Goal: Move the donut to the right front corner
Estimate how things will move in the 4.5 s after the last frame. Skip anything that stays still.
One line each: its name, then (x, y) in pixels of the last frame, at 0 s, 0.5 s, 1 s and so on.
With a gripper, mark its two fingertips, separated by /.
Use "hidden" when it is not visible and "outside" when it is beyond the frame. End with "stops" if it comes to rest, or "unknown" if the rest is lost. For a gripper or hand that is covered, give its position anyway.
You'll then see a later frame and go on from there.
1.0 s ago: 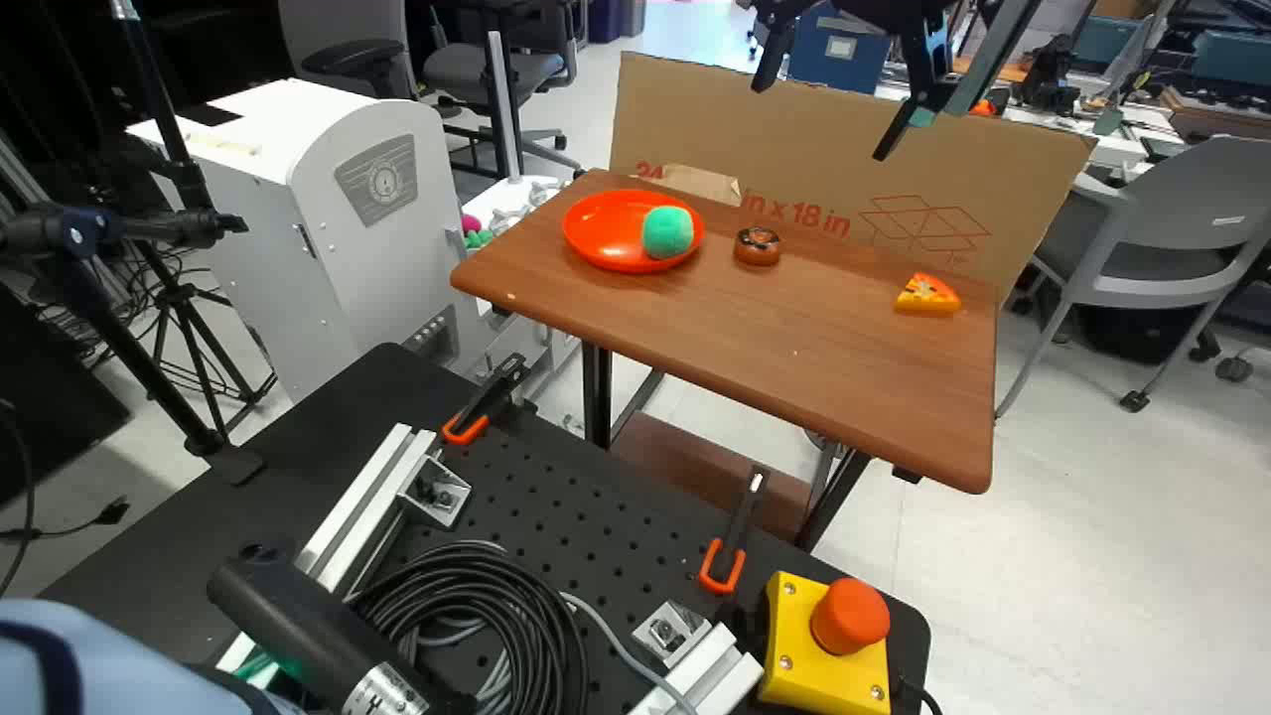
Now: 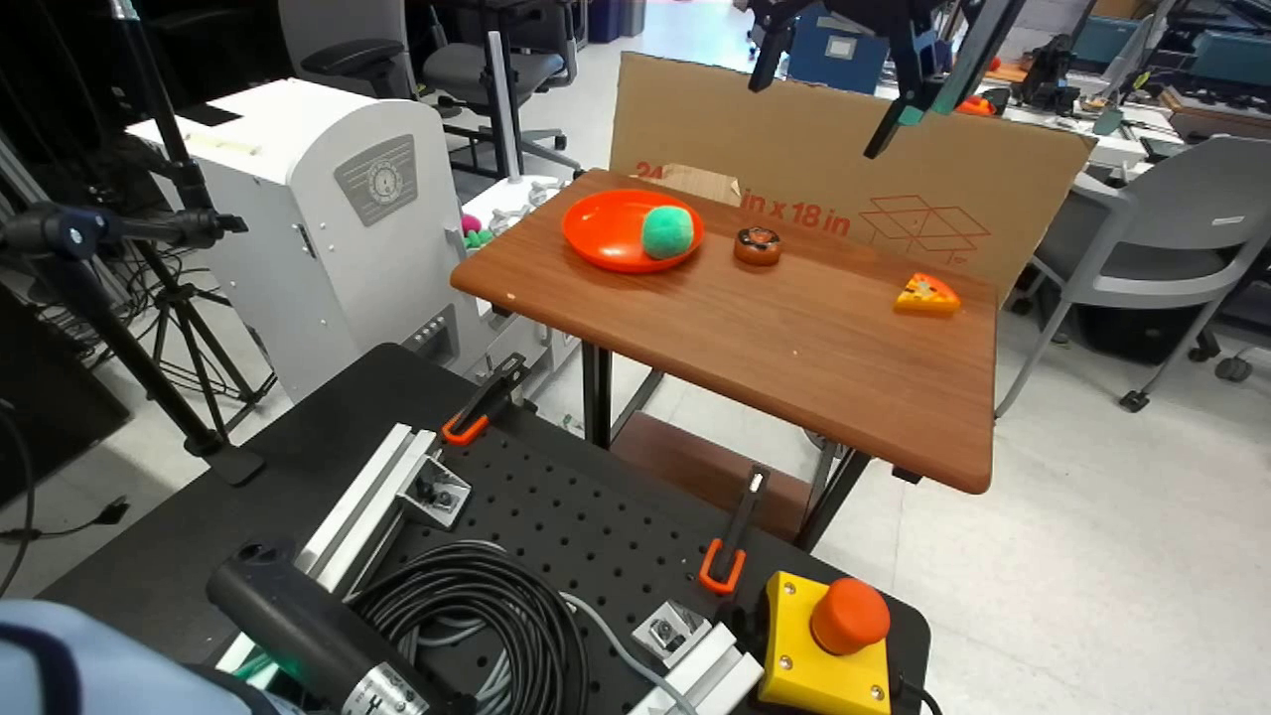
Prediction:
brown toy donut: (757, 246) (757, 246) (757, 246) (757, 246) (757, 246) (760, 243) (828, 265) (883, 298) (903, 344) (914, 369)
gripper: (869, 153)/(763, 95) (867, 157)/(779, 118) (849, 208)/(779, 180) (813, 229)/(752, 205) (791, 255)/(733, 232) (779, 262)/(740, 247) (810, 262)/(766, 247) (936, 332)/(886, 307) (939, 388)/(891, 359) (929, 376)/(859, 337)

